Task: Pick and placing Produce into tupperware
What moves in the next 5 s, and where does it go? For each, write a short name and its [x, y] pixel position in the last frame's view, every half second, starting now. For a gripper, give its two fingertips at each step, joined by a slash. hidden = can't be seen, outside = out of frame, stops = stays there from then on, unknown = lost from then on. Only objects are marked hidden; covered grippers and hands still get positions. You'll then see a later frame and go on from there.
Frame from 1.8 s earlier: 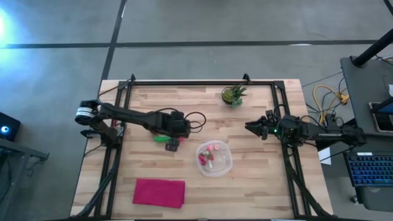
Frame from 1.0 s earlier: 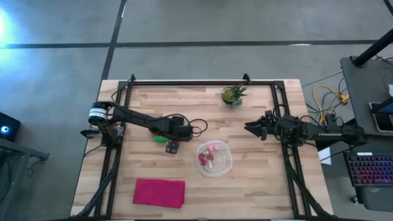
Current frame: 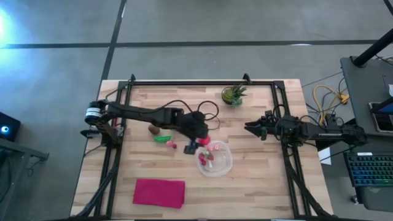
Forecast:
red toy tomato: [204, 139] [217, 153] [222, 158] stops
green toy cucumber: hidden hidden hidden hidden [177, 126] [177, 126] [184, 128] [199, 139] [213, 158] [215, 163] [217, 168]
robot's left gripper: [206, 135]/[204, 145] [218, 147]/[215, 158] [194, 124]/[194, 137] [176, 115]/[181, 126] [176, 118]/[181, 128] [176, 121]/[181, 130] [178, 121]/[181, 128] [207, 139]/[206, 147] [215, 158]/[215, 166] [217, 162]/[218, 170] [215, 158]/[217, 170]

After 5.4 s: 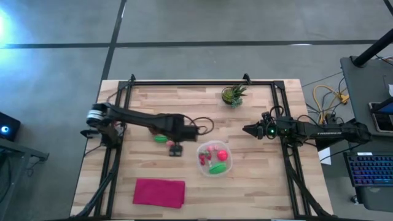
green toy pea pod: [162, 139] hidden hidden hidden hidden hidden hidden [212, 162] stops
robot's left gripper: [182, 133]/[181, 146] [164, 132]/[164, 145] [161, 134]/[161, 146] [162, 137]/[162, 146] [165, 136]/[165, 141] [176, 129]/[177, 134] [206, 153]/[205, 159] [209, 162]/[209, 168] [202, 153]/[203, 165] [179, 141]/[174, 151] [178, 142]/[174, 152]

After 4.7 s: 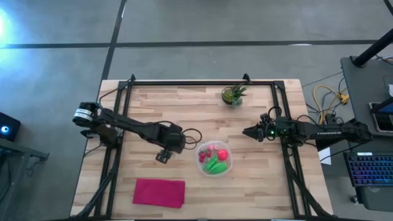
small pink fruit: hidden hidden hidden hidden hidden [170, 144] [170, 144] hidden hidden hidden [186, 142]
robot's left gripper: [178, 141]/[173, 152] [177, 144]/[173, 152] [177, 142]/[175, 146] [176, 143]/[175, 146] [192, 144]/[191, 147] [205, 155]/[204, 160] [180, 138]/[177, 146] [172, 141]/[170, 149] [171, 139]/[169, 147] [170, 140]/[169, 145] [175, 140]/[174, 144]

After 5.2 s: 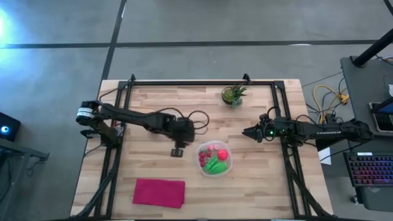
small pink fruit: [186, 142] [206, 153] [206, 155] [207, 157] [207, 160] [207, 160] [207, 160] [207, 160] [207, 160] [207, 160] hidden
robot's left gripper: [187, 140]/[186, 144] [207, 150]/[206, 155] [196, 142]/[195, 152] [159, 121]/[164, 128] [152, 121]/[148, 129] [153, 122]/[149, 130] [155, 122]/[151, 130] [156, 123]/[153, 132] [157, 124]/[154, 132] [162, 121]/[160, 129] [202, 136]/[199, 146]

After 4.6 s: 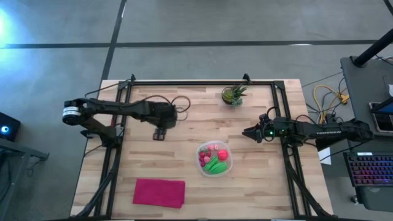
robot's left gripper: [166, 120]/[165, 128] [208, 142]/[204, 152] [216, 145]/[215, 155] [210, 141]/[211, 154] [179, 127]/[179, 141] [166, 129]/[165, 140] [153, 122]/[152, 134] [135, 114]/[132, 124] [141, 115]/[141, 126] [149, 123]/[149, 133] [152, 126]/[153, 136]
robot's right gripper: [242, 133]/[244, 130] [242, 133]/[244, 130] [242, 133]/[244, 131] [248, 131]/[244, 128] [279, 141]/[267, 137] [259, 136]/[250, 132] [263, 138]/[253, 133] [266, 129]/[257, 124] [261, 128]/[254, 121] [260, 132]/[253, 125] [260, 136]/[254, 128]

